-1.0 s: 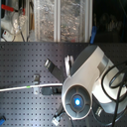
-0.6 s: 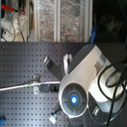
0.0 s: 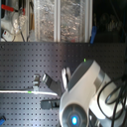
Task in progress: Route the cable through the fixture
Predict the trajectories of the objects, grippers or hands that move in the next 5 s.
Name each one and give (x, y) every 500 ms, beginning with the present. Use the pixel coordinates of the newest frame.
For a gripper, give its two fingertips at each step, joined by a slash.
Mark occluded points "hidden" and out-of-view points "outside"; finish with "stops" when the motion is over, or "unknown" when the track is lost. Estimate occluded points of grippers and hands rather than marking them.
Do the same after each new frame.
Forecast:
white cable with green marks: (62, 96) (62, 94) (61, 92) (61, 92) (61, 91) (60, 92) (60, 91) (60, 91) (60, 90) stops
robot gripper: (67, 95)/(67, 98) (65, 93)/(65, 96) (63, 91)/(63, 94) (62, 90)/(61, 93) (60, 90)/(60, 93) (59, 90)/(59, 93) (59, 89)/(59, 92) (59, 90)/(58, 93) (58, 89)/(57, 92) (57, 88)/(56, 90) (58, 88)/(56, 91)

